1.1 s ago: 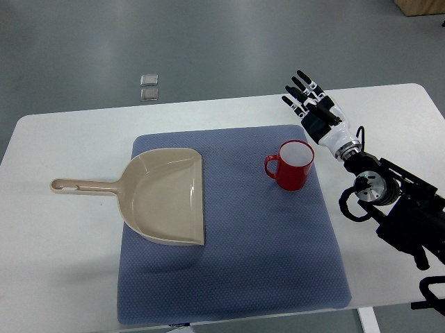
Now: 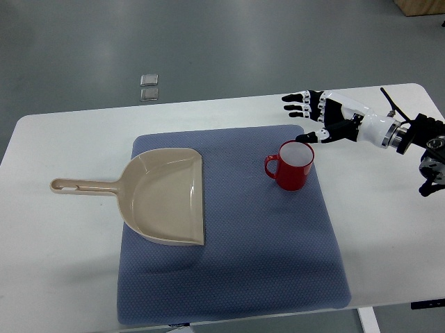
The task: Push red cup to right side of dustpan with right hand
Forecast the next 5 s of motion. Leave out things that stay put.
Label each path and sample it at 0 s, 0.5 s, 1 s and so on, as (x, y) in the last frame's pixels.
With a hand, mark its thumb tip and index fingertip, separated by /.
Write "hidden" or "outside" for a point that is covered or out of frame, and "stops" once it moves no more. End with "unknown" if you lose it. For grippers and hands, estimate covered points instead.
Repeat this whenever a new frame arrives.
red cup: (291, 165) (291, 165) (291, 165) (291, 165) (291, 165) (290, 165) (286, 167) (273, 170) (257, 174) (248, 178) (239, 183)
right robot hand: (297, 139)/(283, 99) (293, 160)/(279, 118) (291, 173)/(277, 130) (288, 172)/(276, 130) (286, 172)/(276, 131) (284, 174)/(275, 134) (278, 179)/(270, 139) (263, 182)/(257, 143) (246, 185)/(241, 145) (237, 190)/(230, 149) (228, 195)/(222, 154)

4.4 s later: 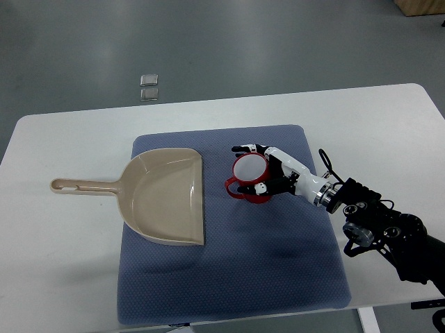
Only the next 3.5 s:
red cup: (250, 178) (241, 182) (232, 186) (222, 191) (222, 191) (223, 191) (225, 192) (223, 195)
right robot hand: (238, 189)/(232, 148) (229, 194)/(223, 153) (220, 199)/(215, 158) (211, 203)/(206, 162) (211, 202)/(205, 160) (215, 195)/(209, 153) (239, 165)/(236, 124) (262, 131)/(264, 94)

